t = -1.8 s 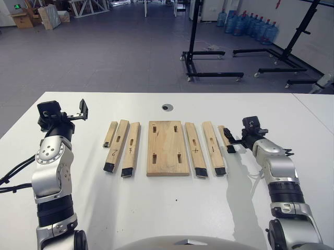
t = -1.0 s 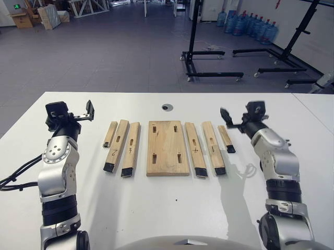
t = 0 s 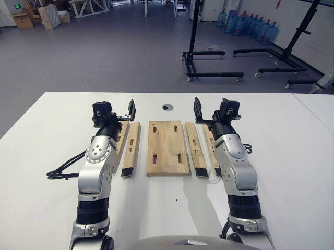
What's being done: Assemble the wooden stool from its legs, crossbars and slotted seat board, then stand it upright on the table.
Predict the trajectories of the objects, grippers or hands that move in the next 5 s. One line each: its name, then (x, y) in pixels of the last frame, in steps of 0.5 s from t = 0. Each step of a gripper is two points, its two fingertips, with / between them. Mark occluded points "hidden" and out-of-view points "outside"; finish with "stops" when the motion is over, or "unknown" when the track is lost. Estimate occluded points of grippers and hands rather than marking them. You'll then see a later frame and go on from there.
short wooden crossbar: hidden hidden (226, 139) (213, 128) (194, 112) (174, 95) (158, 106) (154, 109) (154, 109) (154, 110) (144, 115)
left gripper: (133, 99)/(98, 103) (114, 102)/(79, 106) (95, 105)/(59, 109) (111, 99)/(80, 104) (134, 89)/(112, 96) (158, 80)/(145, 89) (162, 89)/(149, 97) (164, 91)/(152, 99) (161, 93)/(152, 99) (157, 97)/(151, 100) (145, 101)/(139, 105)
right gripper: (196, 97)/(224, 98) (207, 116)/(233, 115) (218, 134)/(242, 131) (206, 127)/(223, 124) (190, 114)/(202, 111) (173, 102)/(181, 97) (156, 113)/(164, 107) (153, 115)/(161, 109) (153, 116)/(161, 110) (152, 118)/(161, 111) (156, 122)/(168, 111)

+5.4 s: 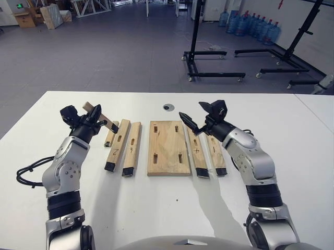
short wooden crossbar: (100, 117) (106, 122) (109, 127) (108, 126) (110, 127) (111, 127) (112, 129) stops
left gripper: (100, 105)/(93, 109) (106, 110)/(99, 113) (110, 115)/(103, 118) (109, 114)/(102, 117) (111, 116)/(104, 119) (114, 117)/(106, 120) (115, 118)/(107, 121) (118, 123)/(108, 125) (121, 123)/(107, 124) (120, 109)/(104, 110) (119, 94)/(100, 96)
right gripper: (180, 113)/(199, 103) (175, 116)/(195, 107) (173, 117)/(194, 108) (172, 117)/(191, 108) (171, 118)/(191, 108) stops

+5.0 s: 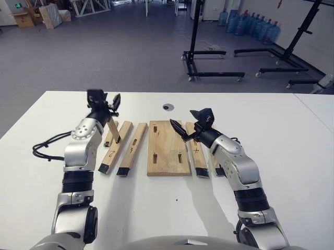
short wooden crossbar: (114, 130) (115, 130) (116, 130) (116, 130) (116, 130) (116, 130) (115, 105) (121, 66) (132, 68) (137, 74) (140, 78)
wooden leg marked 2: (116, 147) (116, 147) (116, 147) (116, 147) (116, 147) (116, 147) (122, 124) (145, 84) (167, 80) (172, 87) (174, 93)
left gripper: (119, 94)/(100, 96) (86, 55)/(46, 54) (112, 144)/(89, 141) (122, 153)/(98, 151) (122, 154)/(101, 152) (118, 155)/(104, 154) (124, 135)/(112, 134) (146, 102)/(134, 103) (163, 104)/(154, 106) (167, 113)/(158, 113) (168, 118)/(159, 118)
right gripper: (170, 119)/(190, 110) (175, 118)/(196, 110) (179, 120)/(199, 113) (176, 122)/(197, 114) (175, 122)/(196, 114) (174, 122)/(195, 114) (183, 108)/(203, 103) (191, 74)/(209, 63) (177, 60)/(190, 35) (168, 69)/(177, 48) (166, 71)/(174, 54)

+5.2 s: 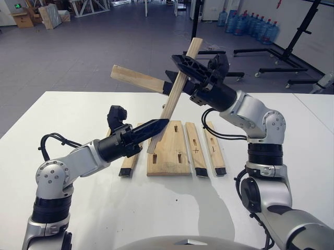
short wooden crossbar: (141, 80) (147, 86) (166, 81) (173, 82) (166, 94) (163, 104) (163, 107) stops
wooden leg marked 2: (175, 95) (179, 98) (194, 88) (194, 86) (189, 97) (185, 106) (184, 108) (184, 110) stops
slotted wooden seat board: (167, 148) (167, 148) (167, 148) (167, 148) (167, 148) (167, 148) (167, 148) (166, 150) (164, 153) (163, 155) (163, 156)
left gripper: (169, 120)/(160, 120) (169, 121)/(161, 122) (164, 120)/(152, 122) (165, 124)/(151, 126) (167, 126)/(153, 127) (168, 126)/(154, 128) (168, 126)/(155, 128) stops
right gripper: (165, 71)/(172, 56) (170, 74)/(174, 65) (183, 73)/(183, 68) (186, 77)/(182, 76) (181, 85)/(176, 94) (176, 94)/(172, 105) (175, 96)/(171, 108) (174, 98)/(171, 109) (175, 100)/(173, 111) (177, 99)/(175, 109) (177, 99)/(176, 109)

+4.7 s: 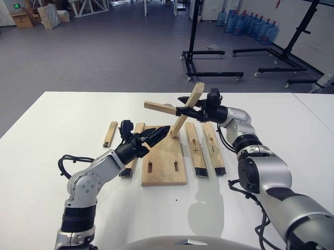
left gripper: (170, 126)/(156, 128) (170, 127)/(156, 129) (170, 127)/(156, 129) (171, 128)/(157, 130) (171, 128)/(157, 130) (172, 128)/(158, 130) (173, 129)/(159, 131) (173, 129)/(159, 131) (173, 130)/(159, 131) (146, 118)/(132, 124) (126, 115)/(111, 125)
right gripper: (178, 98)/(176, 108) (177, 99)/(175, 110) (176, 100)/(175, 111) (175, 101)/(174, 112) (174, 103)/(173, 113) (172, 101)/(171, 110) (176, 105)/(174, 113) (180, 110)/(176, 121) (184, 117)/(177, 131) (220, 126)/(203, 135) (234, 141)/(210, 144)

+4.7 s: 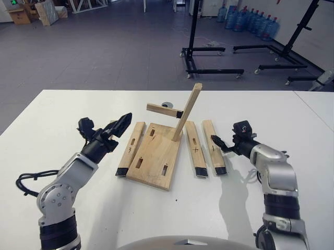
wooden leg marked 1: (213, 148) (213, 148) (215, 148) (219, 125) (216, 46) (159, 88) (156, 91) (149, 93) (138, 90) (126, 87) (120, 85)
left gripper: (131, 113)/(117, 121) (122, 117)/(107, 128) (124, 115)/(109, 126) (127, 108)/(113, 117) (140, 81)/(127, 86) (159, 74)/(147, 79) (161, 70)/(157, 77) (158, 69)/(158, 75) (151, 73)/(147, 75) (143, 77)/(136, 75) (138, 80)/(129, 74)
right gripper: (235, 130)/(211, 136) (233, 147)/(209, 149) (228, 151)/(211, 152) (227, 134)/(216, 136) (227, 66)/(216, 72) (182, 108)/(174, 118) (178, 111)/(170, 121) (175, 118)/(167, 129) (172, 128)/(164, 145) (169, 138)/(161, 161) (167, 144)/(159, 171)

